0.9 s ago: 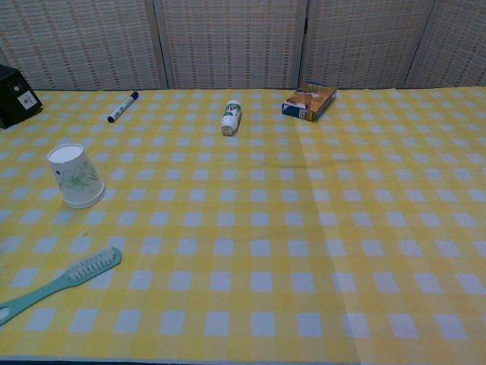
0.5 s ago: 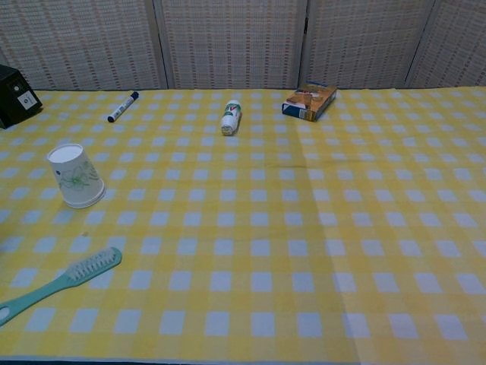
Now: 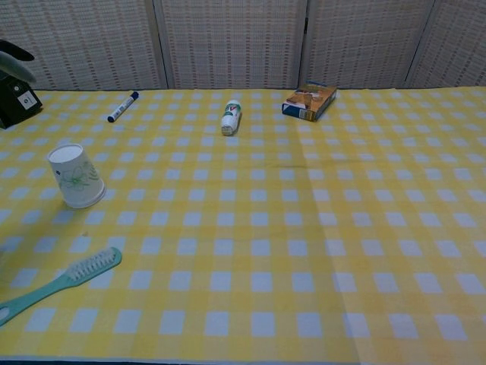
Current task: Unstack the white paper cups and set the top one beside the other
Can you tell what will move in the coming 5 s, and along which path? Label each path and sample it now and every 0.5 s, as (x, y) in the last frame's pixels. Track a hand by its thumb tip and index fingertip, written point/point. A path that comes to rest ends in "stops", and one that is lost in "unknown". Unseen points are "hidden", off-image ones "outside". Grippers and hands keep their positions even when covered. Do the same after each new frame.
white paper cup with green flower print: (77, 175) (77, 175) (77, 175) (77, 175) (77, 175) (76, 175) (71, 172) (61, 160) (46, 136) (13, 113) (1, 125)
white paper cup with green flower print: (77, 178) (77, 178) (77, 178) (77, 178) (77, 178) (77, 178) (73, 176) (68, 173) (73, 176) stops
five-fingered robot hand: (0, 125)/(35, 81) (66, 162)/(123, 114) (59, 175)/(116, 137) (59, 176)/(109, 145) (55, 171)/(101, 144) (51, 168)/(88, 146) (46, 164)/(77, 145) (34, 151)/(68, 131) (21, 127)/(53, 106) (3, 100)/(13, 80) (0, 116)/(1, 91)

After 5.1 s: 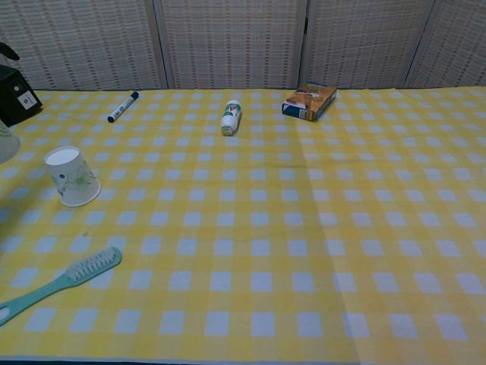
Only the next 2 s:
white paper cup with green flower print: (0, 129) (0, 164) (12, 176) (17, 176) (17, 176)
five-fingered robot hand: (0, 122)/(0, 95) (0, 156)/(0, 129) (0, 169)/(14, 149) (0, 148)/(36, 105) outside

